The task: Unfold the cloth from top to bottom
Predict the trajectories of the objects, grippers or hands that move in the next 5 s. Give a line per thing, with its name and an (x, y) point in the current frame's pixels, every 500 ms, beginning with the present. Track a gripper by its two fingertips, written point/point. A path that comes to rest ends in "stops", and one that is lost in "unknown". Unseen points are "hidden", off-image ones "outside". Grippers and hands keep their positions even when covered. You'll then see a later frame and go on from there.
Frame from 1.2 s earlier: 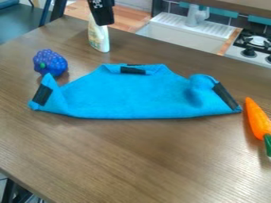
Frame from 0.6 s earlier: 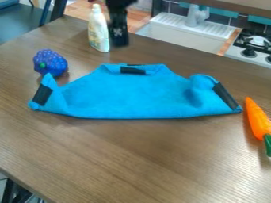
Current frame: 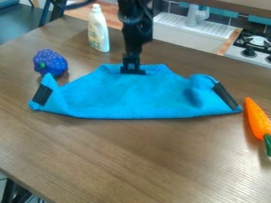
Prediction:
blue cloth: (135, 94) (135, 94) (135, 94) (135, 94) (135, 94) (135, 92) (135, 89) (135, 88) (134, 99) (128, 113) (119, 121)
black robot gripper: (132, 71)/(132, 58) (134, 83)/(134, 67) (133, 78)/(133, 64) (133, 79)/(133, 65) (133, 75)/(134, 66) (134, 71)/(134, 67) (131, 63)/(132, 60) (125, 66)/(126, 63) (104, 116)/(106, 113) (86, 154)/(89, 150) (89, 161)/(92, 156)

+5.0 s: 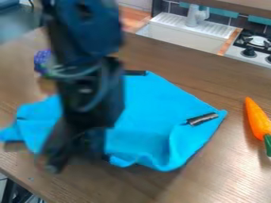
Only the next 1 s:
blue cloth: (119, 121) (114, 129) (109, 136)
black robot gripper: (89, 161)/(92, 156) (102, 173)/(105, 168) (115, 185)/(118, 181)

